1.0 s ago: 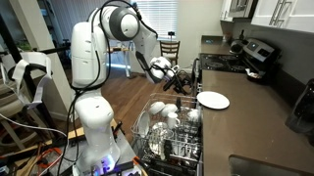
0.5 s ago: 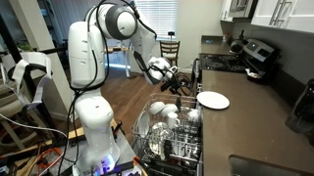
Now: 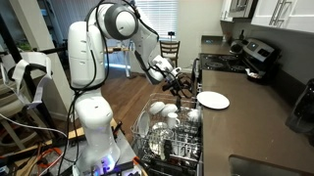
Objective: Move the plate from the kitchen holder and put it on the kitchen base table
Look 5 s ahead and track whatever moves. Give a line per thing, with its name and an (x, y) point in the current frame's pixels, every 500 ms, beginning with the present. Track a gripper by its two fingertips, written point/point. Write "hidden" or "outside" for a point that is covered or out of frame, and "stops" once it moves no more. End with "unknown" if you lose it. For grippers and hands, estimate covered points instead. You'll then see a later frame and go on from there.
gripper: (192, 93)/(182, 98) (192, 93)/(182, 98) (191, 94)/(181, 99) (191, 94)/(181, 99) (186, 92)/(177, 97) (185, 94)/(175, 99) (192, 95)/(182, 99) (194, 97)/(184, 101) (197, 97)/(187, 101) (198, 98)/(188, 102) (201, 98)/(191, 102)

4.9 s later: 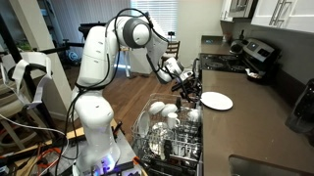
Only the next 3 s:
gripper: (201, 98)/(191, 102) (204, 96)/(195, 101) (205, 96)/(195, 101) (202, 98)/(192, 102) (200, 96)/(191, 100) (198, 86)/(189, 91) (196, 84)/(185, 88)

